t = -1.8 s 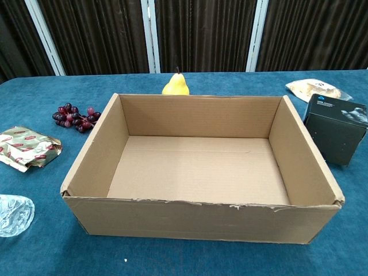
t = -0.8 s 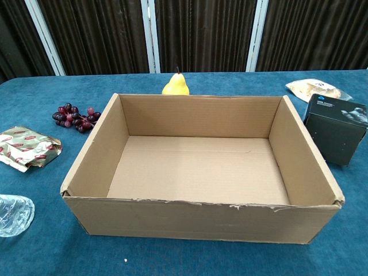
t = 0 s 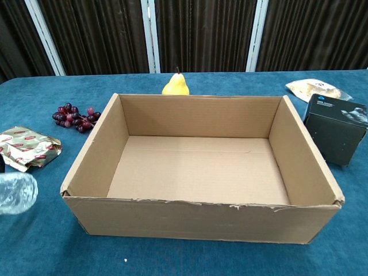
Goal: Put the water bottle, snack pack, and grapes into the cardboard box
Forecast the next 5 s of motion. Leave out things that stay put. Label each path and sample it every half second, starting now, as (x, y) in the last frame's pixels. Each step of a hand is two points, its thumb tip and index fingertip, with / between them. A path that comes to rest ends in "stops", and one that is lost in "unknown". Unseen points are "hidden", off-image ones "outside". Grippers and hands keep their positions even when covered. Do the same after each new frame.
clear water bottle with green label: (14, 194) (13, 137) (108, 60) (240, 102) (237, 165) (233, 192) stops
white robot hand with black fingers: (0, 208)/(2, 174) outside (109, 94)/(115, 40) (248, 130)/(253, 78) (225, 171)/(262, 106) (178, 158)/(231, 83) (76, 139)/(129, 65) (6, 151)/(49, 87) (0, 167)/(35, 107) (7, 168)/(39, 127) (16, 164)/(33, 143)

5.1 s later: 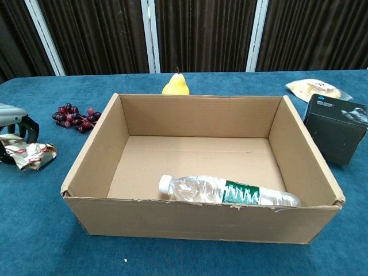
gold and red snack pack: (24, 152) (21, 113) (112, 67) (231, 97) (240, 171) stops
bunch of purple grapes: (76, 118) (76, 118) (76, 118) (76, 118) (76, 118) (76, 118) (76, 118) (76, 118) (71, 116) (84, 82) (151, 63)
white robot hand with black fingers: (17, 163)/(31, 145) (24, 118)/(20, 99) (112, 70)/(102, 50) (224, 81)/(226, 51) (159, 142)/(201, 76) (48, 97)/(81, 38) (45, 118)/(68, 75) (68, 131)/(86, 102) (74, 117)/(75, 108) (85, 82)/(91, 67) (153, 63)/(163, 40)

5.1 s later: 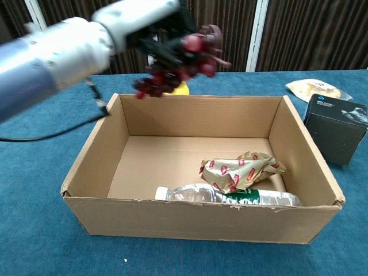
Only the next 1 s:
gold and red snack pack: (240, 171) (240, 171) (236, 163)
bunch of purple grapes: (181, 63) (207, 148) (161, 172)
white robot hand with black fingers: (183, 63)/(194, 39) (205, 144)/(243, 93) (165, 133)/(214, 61)

